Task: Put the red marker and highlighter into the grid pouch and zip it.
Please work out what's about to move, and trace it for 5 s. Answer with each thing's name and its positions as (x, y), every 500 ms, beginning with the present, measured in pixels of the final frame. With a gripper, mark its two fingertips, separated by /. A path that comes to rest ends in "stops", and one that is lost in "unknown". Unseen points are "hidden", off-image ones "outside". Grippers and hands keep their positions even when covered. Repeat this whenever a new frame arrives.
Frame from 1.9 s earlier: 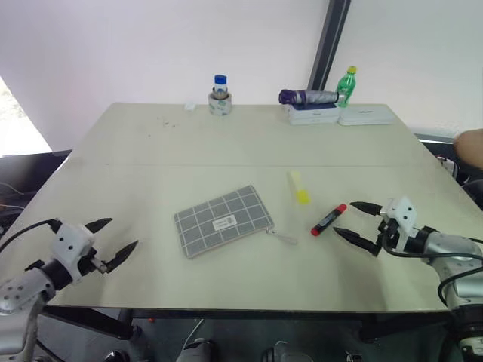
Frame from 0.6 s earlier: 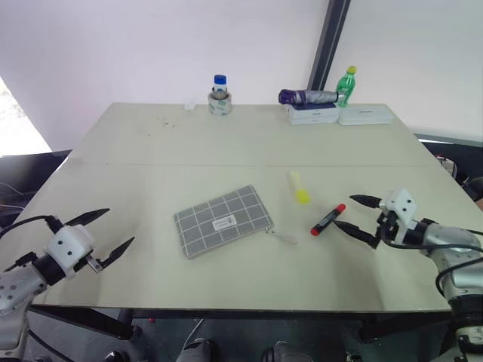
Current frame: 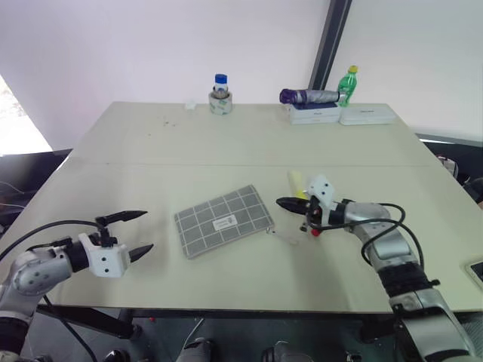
gray grid pouch: (223, 221) (223, 221) (226, 221) (228, 222) (224, 222) (222, 221) (222, 217) (218, 204) (219, 197) (222, 194) (224, 197)
left gripper: (148, 212)/(154, 244) (165, 210)/(165, 240) (185, 211)/(183, 241) (184, 216)/(183, 245) (187, 221)/(185, 252) (194, 224)/(189, 250) (194, 230)/(190, 241) (183, 216)/(182, 223) (182, 210)/(182, 216) (185, 207)/(184, 214) (193, 208)/(192, 216)
right gripper: (276, 199)/(276, 202) (263, 200)/(263, 202) (265, 202)/(266, 204) (275, 201)/(275, 203) (269, 211)/(269, 213) (267, 213)/(267, 216) (267, 212)/(268, 214) (284, 182)/(272, 198) (274, 184)/(261, 197) (258, 195)/(251, 199) (254, 202)/(252, 204)

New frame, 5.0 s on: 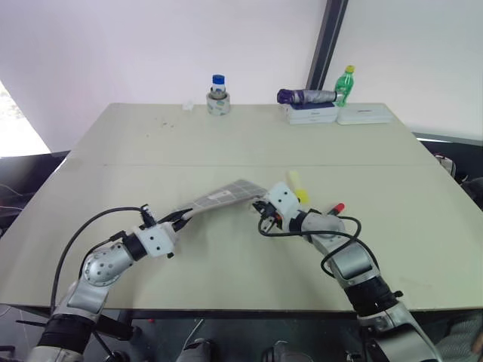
gray grid pouch: (224, 197) (227, 196) (235, 202) (230, 192) (226, 185) (226, 183) (226, 183) (227, 181) (229, 180) (229, 179) (230, 183)
yellow highlighter: (299, 187) (299, 187) (299, 187) (299, 187) (299, 187) (299, 187) (299, 187) (298, 182) (275, 194) (265, 195) (262, 197)
left gripper: (193, 208)/(192, 216) (203, 210)/(201, 219) (208, 204)/(209, 211) (198, 200)/(200, 205) (192, 197)/(195, 202) (192, 195)/(194, 200) (192, 195)/(195, 200) (193, 193)/(196, 198) (194, 190)/(197, 196) (201, 194)/(202, 201) (205, 199)/(205, 206)
right gripper: (254, 202)/(252, 204) (226, 215)/(225, 218) (211, 217)/(210, 221) (205, 211)/(202, 227) (253, 185)/(250, 193) (283, 170)/(275, 183) (289, 174)/(285, 190) (298, 176)/(294, 189) (285, 194)/(277, 205) (277, 197)/(268, 207) (274, 198)/(266, 209)

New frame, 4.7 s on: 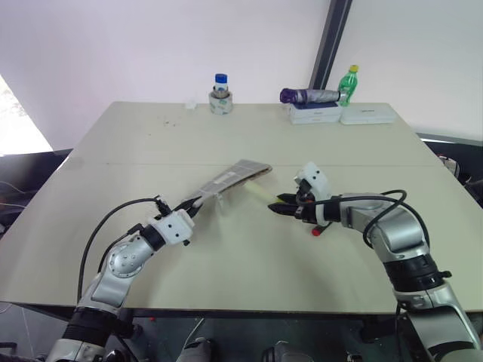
gray grid pouch: (229, 179) (231, 186) (233, 193) (237, 199) (243, 197) (238, 180) (232, 164) (238, 171) (238, 178) (236, 183) (242, 186)
yellow highlighter: (264, 194) (261, 199) (258, 205) (251, 209) (247, 202) (241, 181) (235, 161) (242, 168) (241, 177) (239, 181) hidden
red and black marker: (328, 219) (328, 219) (328, 219) (328, 219) (328, 219) (328, 219) (328, 219) (328, 219) hidden (313, 177) (277, 188)
left gripper: (202, 196)/(203, 203) (207, 200)/(206, 208) (212, 205)/(210, 214) (218, 210)/(215, 219) (217, 206)/(214, 214) (209, 193)/(207, 199) (204, 181)/(201, 186) (206, 183)/(202, 187) (205, 188)/(203, 192) (199, 189)/(205, 193) (205, 193)/(209, 197)
right gripper: (276, 196)/(267, 206) (272, 199)/(265, 210) (268, 202)/(262, 215) (257, 201)/(253, 220) (259, 196)/(256, 224) (297, 194)/(284, 216) (341, 200)/(315, 206) (334, 213)/(315, 217) (323, 209)/(315, 215) (325, 178)/(321, 186) (288, 185)/(287, 193)

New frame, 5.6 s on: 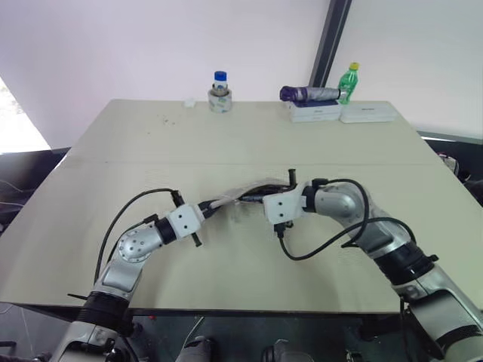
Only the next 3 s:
gray grid pouch: (253, 191) (254, 191) (255, 191) (257, 191) (253, 193) (241, 202) (242, 208)
left gripper: (219, 200)/(221, 205) (220, 199)/(222, 204) (220, 198)/(223, 204) (221, 198)/(224, 203) (218, 200)/(221, 205) (202, 206)/(206, 214) (180, 195)/(198, 221)
right gripper: (254, 190)/(252, 201) (246, 194)/(240, 206) (243, 199)/(231, 213) (239, 203)/(224, 217) (241, 205)/(239, 207) (287, 211)/(283, 216) (306, 199)/(290, 218)

